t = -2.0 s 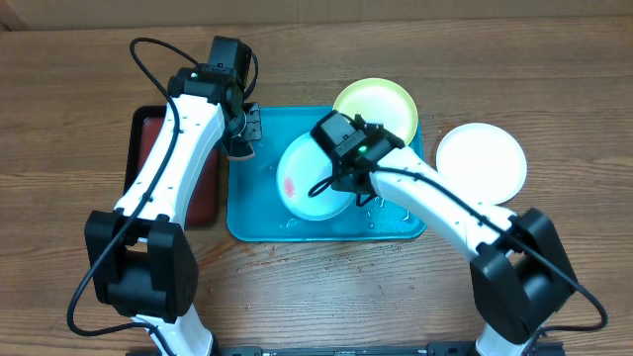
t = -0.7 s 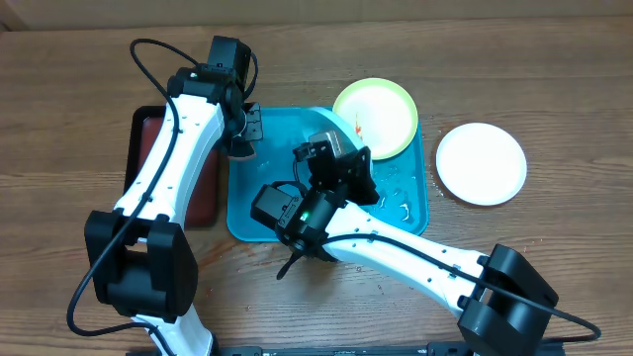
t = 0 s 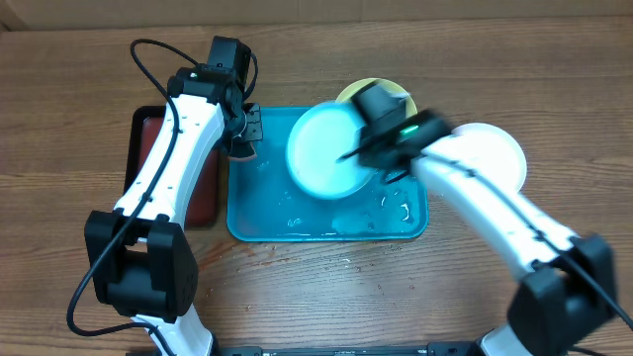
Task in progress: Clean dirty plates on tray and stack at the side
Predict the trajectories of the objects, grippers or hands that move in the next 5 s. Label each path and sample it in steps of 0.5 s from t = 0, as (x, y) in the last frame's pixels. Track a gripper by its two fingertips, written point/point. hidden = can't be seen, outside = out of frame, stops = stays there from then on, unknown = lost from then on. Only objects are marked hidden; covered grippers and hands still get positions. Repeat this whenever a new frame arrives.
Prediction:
light blue plate: (331, 150) (464, 132) (485, 155) (482, 163) stops
yellow plate: (375, 119) (375, 119) (375, 119) (375, 119) (375, 119) (375, 119) (348, 152) (338, 166) (333, 175) (320, 177) (303, 175)
robot's right gripper: (382, 153)/(382, 153) (508, 143)/(508, 143) (518, 188)/(519, 188) (506, 186)/(513, 193) (444, 117)/(454, 123) (408, 144)/(415, 149) (390, 165)/(390, 165) (364, 193)/(376, 195) (365, 170)/(381, 167) (370, 173)/(370, 173) (346, 178)/(346, 178)

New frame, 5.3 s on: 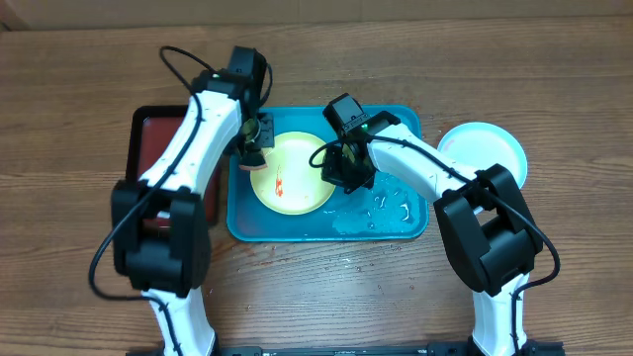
yellow plate: (293, 173) (293, 173) (293, 172) (293, 171) (294, 169) (295, 164) (295, 165) (295, 165) (301, 170) (324, 168) (357, 144)
green and orange sponge: (253, 158) (270, 168) (286, 178) (268, 171) (284, 181) (287, 174) (284, 169) (289, 160) (262, 149) (259, 136) (264, 136)
robot's left gripper: (254, 148)/(254, 148) (280, 169)/(280, 169) (290, 171)/(291, 171) (267, 161)/(268, 161) (296, 186)/(297, 186) (275, 160)/(275, 160) (290, 170)/(291, 170) (293, 146)/(293, 146) (257, 131)/(257, 131) (261, 126)/(262, 126) (265, 126)/(265, 126)
robot's right gripper: (337, 182)/(337, 182) (338, 181)/(338, 181) (337, 181)/(337, 181) (337, 180)/(337, 180) (337, 180)/(337, 180) (338, 178)/(338, 178) (338, 179)/(338, 179) (338, 178)/(338, 179) (339, 180)/(339, 180) (378, 174)/(378, 174) (400, 161)/(400, 161)

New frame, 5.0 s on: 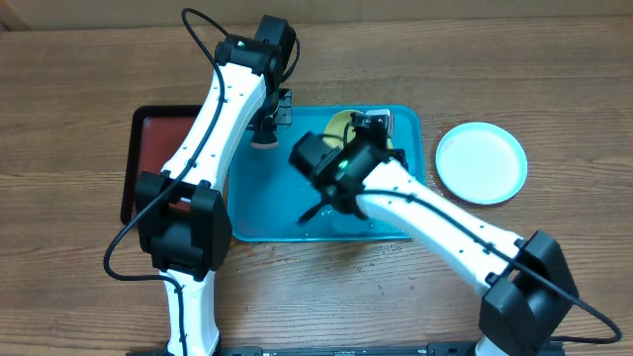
yellow plate: (357, 144) (370, 131) (370, 123) (368, 126) (418, 137) (479, 155) (482, 162) stops
green and orange sponge: (264, 136) (264, 136) (264, 136) (264, 136) (265, 136) (263, 137) (246, 143) (210, 154) (174, 165) (178, 171) (177, 165)
robot's left gripper: (265, 126)/(265, 126) (265, 126)/(265, 126) (265, 126)/(265, 126) (265, 126)/(265, 126) (265, 124)/(265, 124) (265, 124)/(266, 124) (240, 119)/(240, 119) (166, 136)/(167, 136) (171, 158)/(172, 158) (155, 175)/(198, 168) (134, 109)/(187, 98)
robot's right gripper: (400, 161)/(400, 161) (410, 146)/(410, 146) (410, 141)/(410, 141) (401, 147)/(401, 147) (469, 147)/(470, 147) (515, 197)/(515, 197) (504, 174)/(529, 197) (433, 133)/(475, 152) (400, 138)/(445, 150) (400, 139)/(445, 151) (418, 127)/(468, 138)

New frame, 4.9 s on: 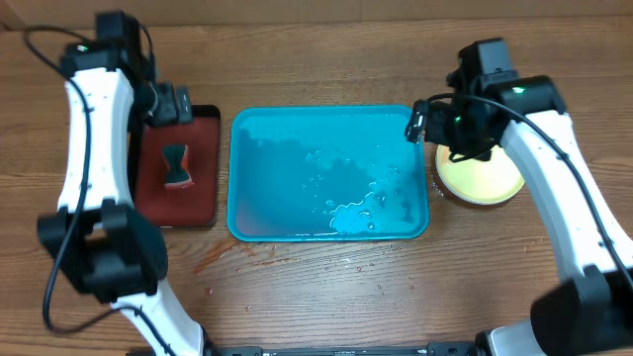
robot's left gripper: (136, 128)/(187, 118) (136, 93)/(192, 83) (137, 94)/(193, 84) (137, 94)/(193, 84) (137, 94)/(193, 84) (137, 94)/(193, 84) (137, 94)/(193, 84) (134, 93)/(191, 83) (85, 108)/(161, 101) (144, 187)/(207, 188) (167, 204)/(223, 209)
robot's right gripper: (409, 134)/(456, 146) (470, 136)/(531, 147) (509, 190)/(575, 196) (482, 139)/(545, 140) (447, 194)/(496, 189) (445, 203)/(493, 198) stops

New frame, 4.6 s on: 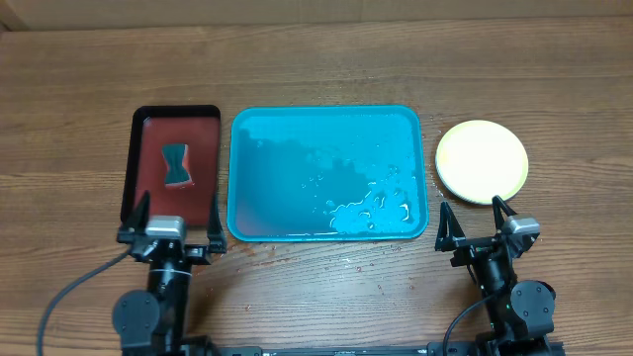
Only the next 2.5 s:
robot's left gripper: (150, 192)/(211, 194) (169, 207)/(224, 212) stops

